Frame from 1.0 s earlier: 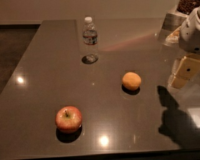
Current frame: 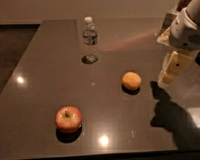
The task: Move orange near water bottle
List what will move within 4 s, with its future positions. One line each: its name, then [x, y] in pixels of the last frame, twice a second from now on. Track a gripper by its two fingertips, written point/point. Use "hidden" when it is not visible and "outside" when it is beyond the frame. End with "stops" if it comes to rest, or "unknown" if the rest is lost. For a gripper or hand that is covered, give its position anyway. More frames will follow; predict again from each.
orange: [132, 81] [132, 81] [132, 81] [131, 81] [131, 80] [123, 72] [114, 64] [108, 58] [107, 57]
robot gripper: [162, 86]/[158, 41] [149, 91]/[147, 50] [136, 96]/[136, 58] [129, 96]/[130, 64] [127, 89]/[128, 71] [118, 80]/[119, 64] [109, 71]/[111, 57] [103, 64]/[105, 51] [101, 63]/[104, 50]

